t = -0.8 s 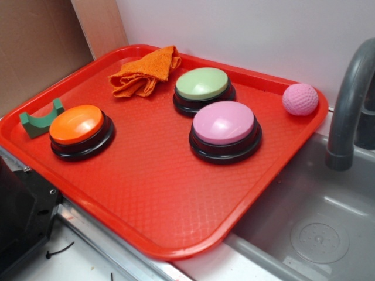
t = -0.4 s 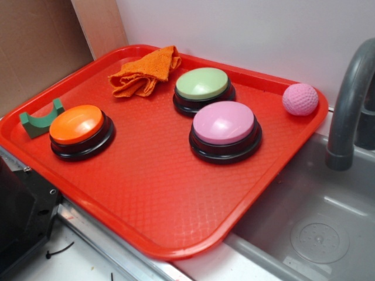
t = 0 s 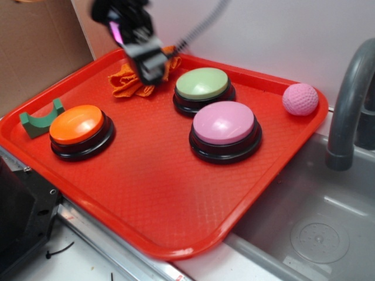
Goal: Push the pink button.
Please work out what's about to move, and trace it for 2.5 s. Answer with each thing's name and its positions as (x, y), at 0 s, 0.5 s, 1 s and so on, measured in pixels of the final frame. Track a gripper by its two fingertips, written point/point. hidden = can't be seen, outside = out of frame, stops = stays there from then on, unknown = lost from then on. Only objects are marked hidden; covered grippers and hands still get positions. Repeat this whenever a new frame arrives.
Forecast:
robot's right gripper: (122, 62)/(144, 88) (197, 95)/(210, 128) (214, 115)/(225, 147) (216, 118)/(226, 150) (202, 111)/(212, 140) (192, 91)/(205, 119)

